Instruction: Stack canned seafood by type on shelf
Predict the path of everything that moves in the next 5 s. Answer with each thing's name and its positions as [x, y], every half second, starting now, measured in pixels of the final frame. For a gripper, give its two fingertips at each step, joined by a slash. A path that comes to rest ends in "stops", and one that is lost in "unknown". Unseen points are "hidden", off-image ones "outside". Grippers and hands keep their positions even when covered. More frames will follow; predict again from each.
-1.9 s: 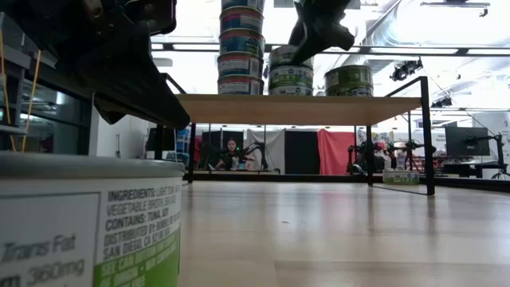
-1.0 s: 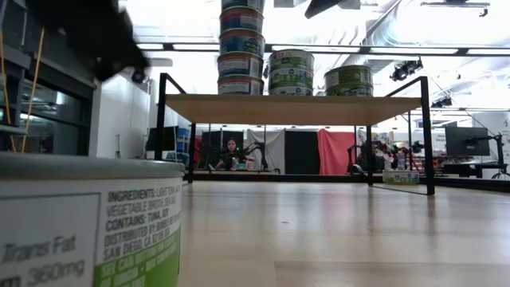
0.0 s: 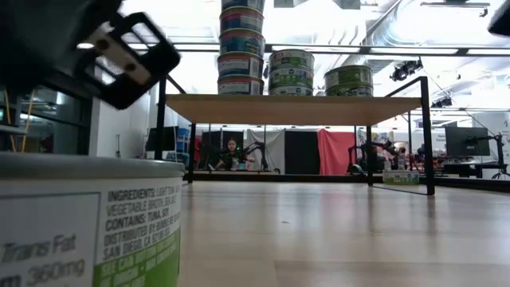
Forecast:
green and white tuna can: [64, 233] [64, 233] [138, 225] [211, 217] [265, 206] [280, 197] [277, 197] [272, 197] [269, 194] [255, 179] [232, 157]
robot's left gripper: [6, 95]/[6, 95] [87, 136]/[87, 136] outside [62, 184]/[62, 184] [286, 171]/[286, 171] [253, 118]/[253, 118] [248, 130]/[248, 130] [248, 147]/[248, 147] [232, 185]/[232, 185] [204, 196]/[204, 196] [175, 217]/[175, 217]
robot's right gripper: outside outside outside [434, 29]/[434, 29] [397, 59]/[397, 59] [368, 149]/[368, 149] [371, 210]/[371, 210] [341, 201]/[341, 201] [329, 196]/[329, 196] [302, 127]/[302, 127] [266, 95]/[266, 95]

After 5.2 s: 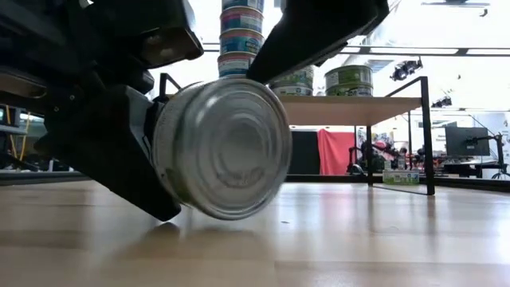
green and white tuna can: [222, 148] [237, 151] [253, 154] [268, 156] hidden hidden hidden [299, 35] [295, 40] [292, 45] [292, 45]
robot's left gripper: [178, 215]/[178, 215] [164, 215]/[164, 215] [57, 165]/[57, 165] [37, 174]/[37, 174] [28, 185]/[28, 185] [34, 183]/[34, 183] [80, 177]/[80, 177] [88, 175]/[88, 175] stops
robot's right gripper: [248, 84]/[248, 84] [236, 77]/[236, 77] outside [283, 61]/[251, 85] [296, 128]/[257, 137] [243, 46]/[233, 56] outside [301, 19]/[298, 11] [295, 38]/[292, 29] [303, 37]/[297, 29] outside/[379, 8]

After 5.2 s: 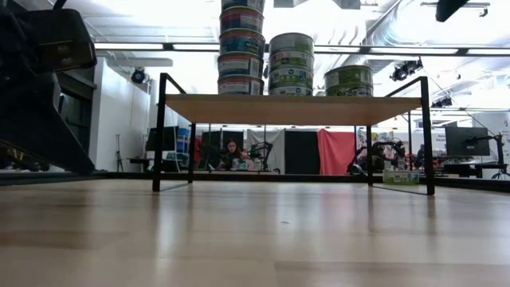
green and white tuna can: [401, 178] [401, 178] [401, 178] [401, 178] [401, 178] [401, 178] [401, 178] [398, 179] [426, 180] [448, 181] [455, 182]
robot's left gripper: [90, 173]/[90, 173] [73, 192]/[73, 192] [156, 171]/[156, 171] [191, 158]/[191, 158] [157, 173]/[157, 173] [127, 186]/[127, 186] [137, 185]/[137, 185] stops
robot's right gripper: [437, 19]/[438, 21] [435, 78]/[435, 78] [402, 105]/[402, 105] [397, 127]/[397, 127] [412, 149]/[412, 149] [412, 165]/[412, 165] [403, 172]/[403, 172] [406, 180]/[406, 180] [445, 181]/[445, 181] [461, 183]/[461, 183] [491, 183]/[491, 183]

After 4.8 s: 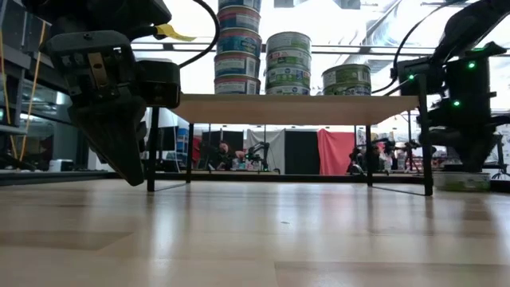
green and white tuna can: [288, 44] [282, 43] [276, 41] [276, 41] [276, 41] [273, 39] stops
green and white tuna can: [461, 182] [444, 182] [427, 183] [447, 184] [495, 187] hidden hidden hidden [386, 207] [279, 195] [243, 191]
green and white tuna can: [288, 60] [282, 59] [276, 57] [276, 57] [276, 57] [273, 55] stops
wooden shelf with black frame: [287, 119] [279, 118] [272, 117] stops
robot's left gripper: [138, 184]/[138, 184] [136, 185]/[136, 185] [128, 188]/[128, 188] [121, 182]/[121, 182] [126, 178]/[126, 178] [124, 174]/[124, 174] [179, 115]/[179, 115] [177, 55]/[177, 55] [112, 83]/[112, 83] [110, 88]/[110, 88] [178, 83]/[178, 83]
robot's right gripper: [485, 182]/[485, 182] [491, 184]/[491, 184] [440, 183]/[440, 183] [468, 186]/[468, 186] outside outside outside outside outside [243, 146]/[243, 146] [368, 122]/[368, 122]

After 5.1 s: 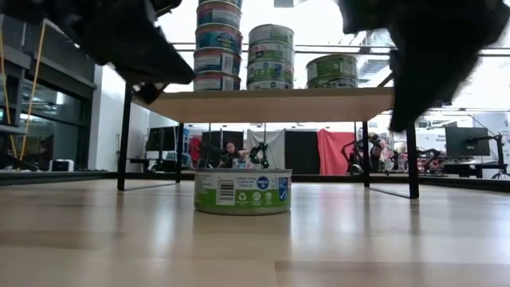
green and white tuna can: [243, 191] [243, 191] [243, 191] [243, 191] [243, 191] [244, 191] [268, 172] [283, 159] [286, 161] [280, 162] [275, 163]
robot's left gripper: [188, 81]/[188, 81] [191, 134]/[191, 134] [212, 144]/[212, 144] [172, 171]/[172, 171] [179, 192]/[179, 192] [193, 197]/[193, 197] [220, 157]/[220, 157] [251, 108]/[251, 108] [250, 108]/[250, 108] [218, 101]/[218, 101] [253, 147]/[253, 147]
robot's right gripper: [390, 132]/[390, 132] [298, 125]/[298, 125] [282, 153]/[283, 153] [282, 162]/[282, 162] [272, 154]/[272, 154] [284, 174]/[284, 174] [303, 183]/[303, 183] [312, 196]/[312, 196] [320, 197]/[320, 197] [311, 144]/[311, 144] [290, 145]/[290, 145]

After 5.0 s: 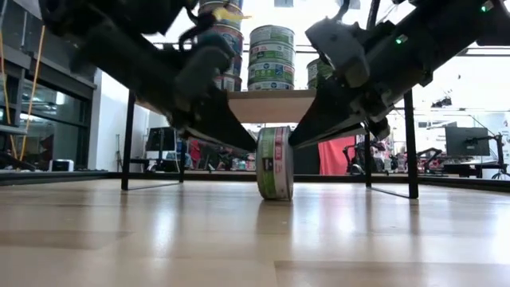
green and white tuna can: [275, 163] [272, 161] [297, 154] [295, 156] [304, 158] [304, 158] [304, 158] [305, 146] [309, 85] [314, 24] hidden
robot's left gripper: [253, 147]/[253, 147] [269, 160]/[269, 160] [278, 116]/[278, 116] [277, 112]/[277, 112] [273, 120]/[273, 120] [271, 121]/[271, 121] [203, 85]/[203, 85] [132, 43]/[132, 43] [114, 59]/[114, 59] [136, 4]/[136, 4] [161, 6]/[161, 6]
robot's right gripper: [290, 145]/[290, 145] [288, 141]/[288, 141] [301, 123]/[301, 123] [315, 119]/[315, 119] [314, 116]/[314, 116] [340, 68]/[340, 68] outside [354, 84]/[277, 93] [340, 149]/[270, 146] [327, 17]/[305, 26] outside

